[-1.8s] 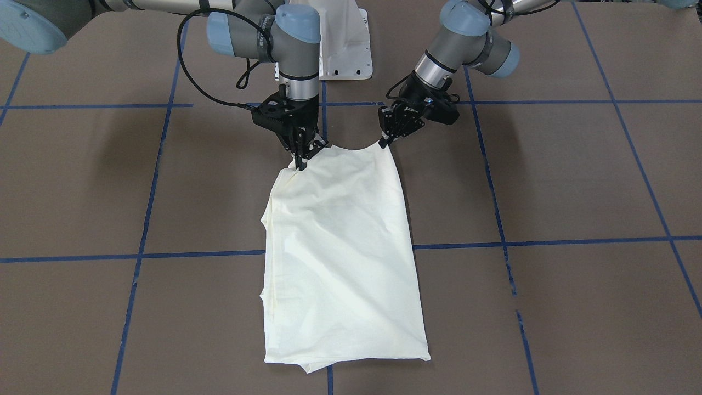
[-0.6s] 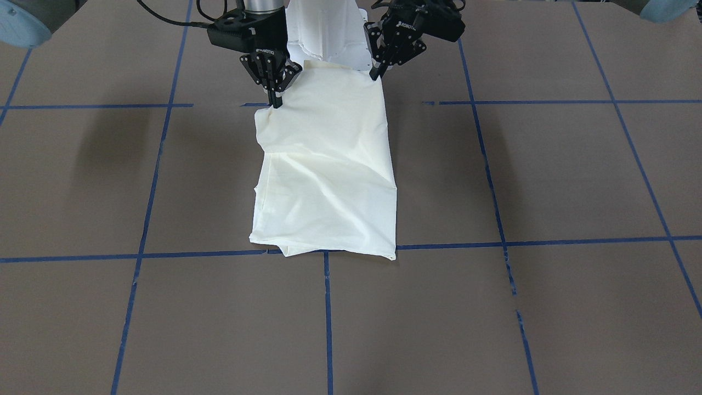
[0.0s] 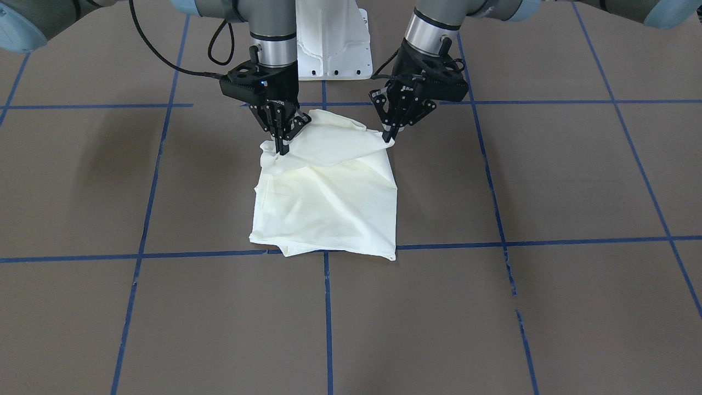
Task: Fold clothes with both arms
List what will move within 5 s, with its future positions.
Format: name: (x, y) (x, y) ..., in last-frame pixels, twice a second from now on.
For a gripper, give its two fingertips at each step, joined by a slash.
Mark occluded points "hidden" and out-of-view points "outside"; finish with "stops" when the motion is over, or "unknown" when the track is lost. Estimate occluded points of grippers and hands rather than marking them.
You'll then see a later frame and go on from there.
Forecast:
white cloth garment: (327, 189) (326, 201) (325, 207) stops
robot's left gripper: (388, 141)/(387, 141) (390, 186)/(389, 186) (383, 215)/(383, 215) (382, 218)/(378, 218) (401, 211)/(361, 206) (403, 210)/(361, 204) (405, 211)/(362, 204) (405, 209)/(364, 202) (401, 204)/(361, 197) (385, 192)/(350, 182) (369, 192)/(358, 189)
robot's right gripper: (283, 154)/(282, 153) (284, 182)/(282, 182) (276, 196)/(274, 196) (282, 213)/(272, 209) (304, 215)/(269, 204) (319, 198)/(281, 190) (307, 214)/(269, 207) (273, 261)/(233, 248) (246, 294)/(204, 275) (254, 291)/(210, 274) (253, 290)/(210, 273)

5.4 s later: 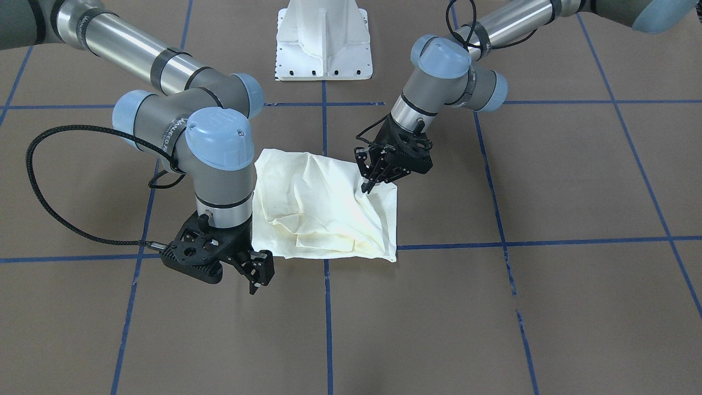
white cloth garment: (325, 207) (331, 206) (339, 204) (352, 202) (356, 201) (356, 201) (360, 201) stops
robot's left gripper: (366, 192)/(363, 191) (382, 194)/(381, 194) (402, 194)/(401, 194) (415, 192)/(414, 192) (422, 190)/(404, 182) (415, 181)/(384, 167) (408, 180)/(378, 169) (415, 184)/(385, 174) (419, 177)/(386, 166) (484, 164)/(440, 153) (665, 166)/(604, 151)
robot's right gripper: (253, 290)/(209, 273) (255, 287)/(212, 270) (257, 286)/(215, 269) (257, 285)/(215, 268) (259, 285)/(216, 268) (259, 285)/(216, 269) (258, 285)/(216, 269) (259, 284)/(217, 268) (260, 276)/(216, 264) (175, 259)/(123, 258) outside

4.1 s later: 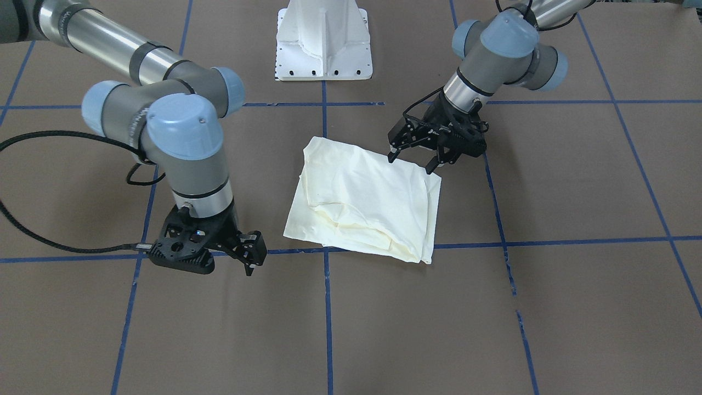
robot's left gripper: (425, 173)/(390, 162) (526, 167)/(477, 155) outside/(650, 144) outside outside outside outside/(701, 110) stops
robot's right gripper: (250, 272)/(204, 263) (126, 252)/(69, 255) outside outside outside outside stops

